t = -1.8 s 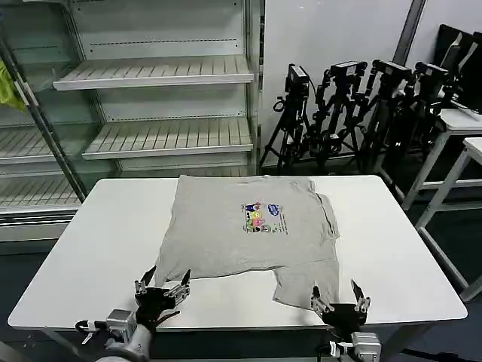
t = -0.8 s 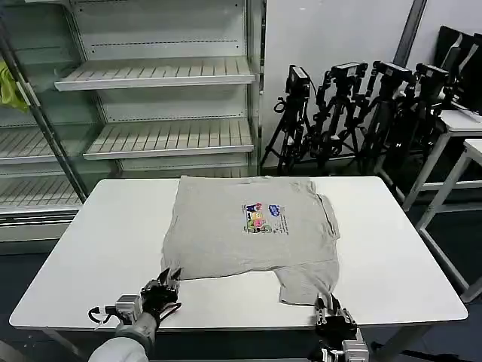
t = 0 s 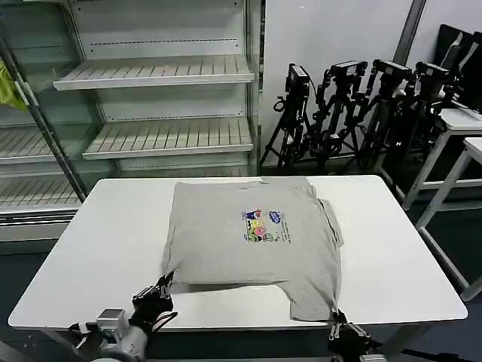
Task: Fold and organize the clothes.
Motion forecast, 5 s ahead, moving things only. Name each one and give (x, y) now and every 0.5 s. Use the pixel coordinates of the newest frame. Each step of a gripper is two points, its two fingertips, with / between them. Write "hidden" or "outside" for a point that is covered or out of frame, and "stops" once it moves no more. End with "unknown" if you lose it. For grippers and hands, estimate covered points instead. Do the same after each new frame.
gray printed shirt: (256, 241) (255, 237) (254, 234) (253, 231) (252, 231) (250, 230) (250, 230) (250, 230) (252, 234) (256, 251) (254, 265)
robot's left gripper: (169, 271)/(170, 271) (156, 280)/(158, 280) (157, 271)/(159, 271) (164, 250)/(166, 250) (163, 236)/(179, 237) (153, 235)/(181, 237) (152, 250)/(179, 252) (169, 260)/(170, 260) (170, 267)/(172, 267) (162, 288)/(168, 289) (129, 300)/(160, 301)
robot's right gripper: (339, 303)/(339, 303) (355, 289)/(355, 289) (358, 251)/(358, 251) (346, 227)/(346, 227) (327, 226)/(327, 226) (310, 234)/(336, 230) (318, 243)/(345, 240) (328, 251)/(328, 251) (330, 259)/(330, 259) (330, 281)/(355, 278) (342, 269)/(374, 265)

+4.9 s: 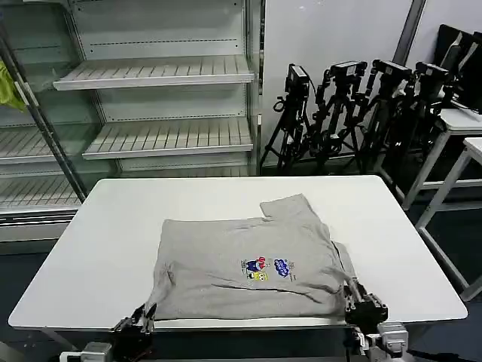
gray printed shirt: (254, 265) (253, 265) (253, 265) (252, 265) (252, 265) (251, 264) (250, 262) (248, 261) (249, 263) (251, 272) (253, 279)
robot's left gripper: (134, 302)/(164, 303) (126, 277)/(157, 278) (143, 236)/(170, 238) (161, 217)/(185, 219) (174, 219)/(176, 219) (176, 225)/(178, 225) (174, 227)/(175, 227) (170, 216)/(172, 216) (171, 217)/(172, 217) (174, 237)/(175, 238) (167, 254)/(169, 255)
robot's right gripper: (338, 275)/(370, 272) (337, 239)/(368, 237) (318, 204)/(343, 201) (305, 185)/(328, 182) (309, 193)/(310, 192) (302, 198)/(302, 198) (296, 195)/(296, 195) (300, 177)/(300, 177) (318, 181)/(318, 181) (336, 214)/(336, 214) (337, 246)/(360, 247)

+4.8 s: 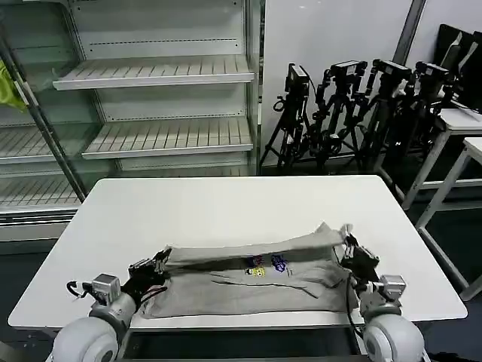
gray printed shirt: (253, 278) (254, 281) (254, 281) (254, 281) (254, 281) (254, 281) (222, 278) (191, 275) (182, 273) (200, 273) (202, 276)
robot's left gripper: (168, 247)/(169, 247) (155, 257)/(182, 261) (146, 265)/(174, 264) (150, 280)/(173, 273) (165, 280)/(167, 279) (164, 278)/(166, 277) (106, 267)/(108, 265) (66, 240)/(67, 238) (136, 228)/(136, 227) (193, 232)/(194, 230) (204, 240)/(217, 226)
robot's right gripper: (348, 235)/(348, 235) (334, 254)/(362, 255) (344, 259)/(374, 261) (345, 265)/(377, 267) (344, 268)/(376, 270) (345, 268)/(377, 271) (341, 267)/(372, 271) (342, 268)/(373, 273) (340, 279)/(371, 283) (345, 285)/(375, 290) (336, 280)/(367, 285)

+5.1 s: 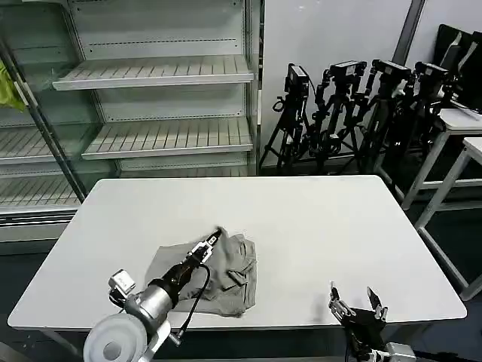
gray printed shirt: (202, 276) (202, 277) (202, 277) (202, 277) (202, 277) (203, 277) (194, 277) (133, 261) (61, 235) (108, 263) (160, 260)
robot's left gripper: (205, 241)/(218, 227) (183, 245)/(199, 234) (143, 258)/(165, 251) (152, 268)/(170, 260) (163, 264)/(164, 263) (165, 268)/(165, 268) (164, 267)/(164, 266) (99, 236)/(100, 235) (50, 204)/(52, 204) (145, 247)/(147, 247) (210, 246)/(211, 246)
robot's right gripper: (334, 278)/(365, 282) (332, 269)/(363, 272) (333, 267)/(364, 269) (332, 267)/(363, 270) (336, 267)/(368, 270) (340, 267)/(372, 270) (342, 264)/(375, 266) (332, 256)/(364, 257) (312, 251)/(342, 250) (314, 255)/(344, 255) (314, 258)/(344, 257)

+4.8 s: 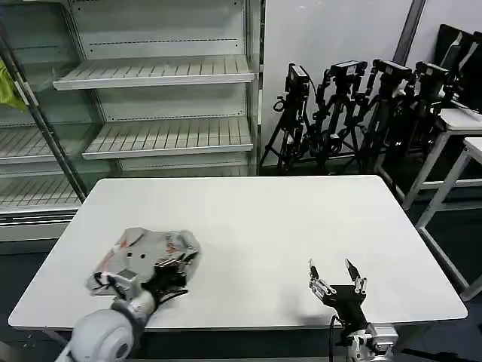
gray printed shirt: (144, 263) (183, 255) (213, 242) (213, 242) (213, 242) (213, 242) (211, 243) (210, 244) (223, 244) (243, 244) (250, 243)
robot's left gripper: (191, 250)/(193, 251) (229, 238)/(231, 238) (251, 228)/(272, 227) (230, 207)/(253, 205) (148, 224)/(177, 224) (121, 235)/(154, 236) (116, 238)/(149, 239) (117, 238)/(150, 239) (119, 239)/(152, 240) (124, 240)/(156, 241) (123, 240)/(156, 241)
robot's right gripper: (313, 258)/(344, 257) (315, 256)/(344, 255) (316, 252)/(346, 251) (320, 244)/(350, 243) (299, 236)/(327, 236) (257, 231)/(280, 233) (246, 238)/(246, 238) (248, 241)/(248, 241) (260, 239)/(260, 239) (280, 237)/(299, 239) (301, 221)/(324, 220)

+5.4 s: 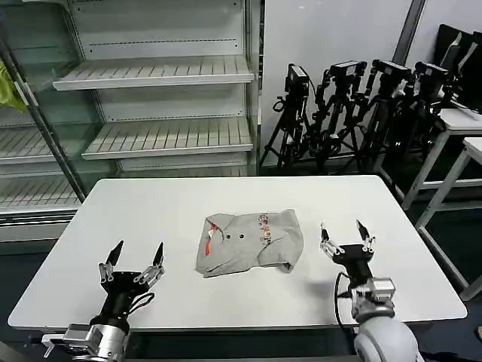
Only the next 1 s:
robot's right gripper: (324, 221)/(354, 218) (335, 230)/(368, 227) (333, 232)/(367, 229)

